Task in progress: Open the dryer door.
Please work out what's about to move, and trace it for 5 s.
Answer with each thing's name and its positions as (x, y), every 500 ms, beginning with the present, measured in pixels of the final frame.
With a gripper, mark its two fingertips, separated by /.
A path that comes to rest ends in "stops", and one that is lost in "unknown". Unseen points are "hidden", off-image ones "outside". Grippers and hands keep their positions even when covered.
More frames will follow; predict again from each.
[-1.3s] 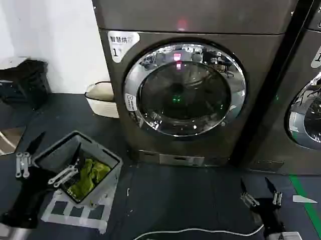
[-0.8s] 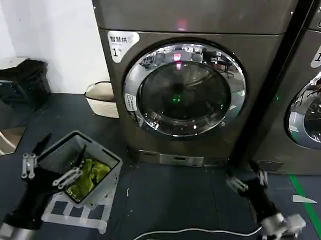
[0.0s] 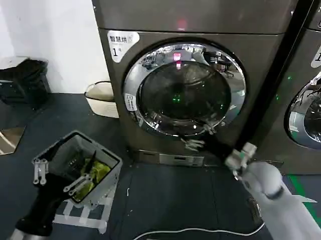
round glass dryer door: (185, 90) (185, 90) (185, 90) (185, 90) (184, 91) (185, 96) (191, 108) (198, 121) (212, 133) (239, 142) (266, 151)
left gripper: (62, 140)/(96, 151) (66, 142)/(99, 153) (66, 143)/(99, 154) (66, 143)/(99, 154) (64, 141)/(96, 151) (61, 133)/(90, 139) (90, 130)/(113, 140) (119, 127)/(135, 140) (149, 129)/(162, 146) (182, 140)/(194, 161) (216, 151)/(227, 175)
right gripper: (174, 130)/(195, 119) (150, 120)/(168, 107) (129, 116)/(145, 104) (126, 114)/(141, 102) (122, 115)/(137, 103) (123, 130)/(137, 112) (148, 156)/(156, 133) (173, 183)/(175, 154) (188, 199)/(187, 167) outside outside

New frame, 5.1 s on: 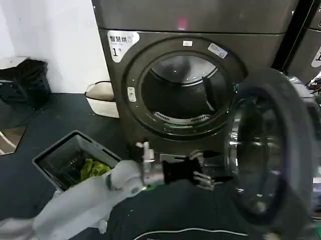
round glass dryer door: (271, 152) (292, 148) (300, 140) (303, 133) (304, 122) (303, 129) stops
left gripper: (222, 154)/(234, 178) (254, 151)/(267, 176) (281, 145)/(296, 169) (283, 130)/(297, 151) (284, 113)/(301, 135) (235, 105)/(249, 129) (177, 109)/(188, 134) (133, 119)/(136, 140) (100, 124)/(94, 143) (78, 126)/(68, 143) (76, 124)/(65, 140)

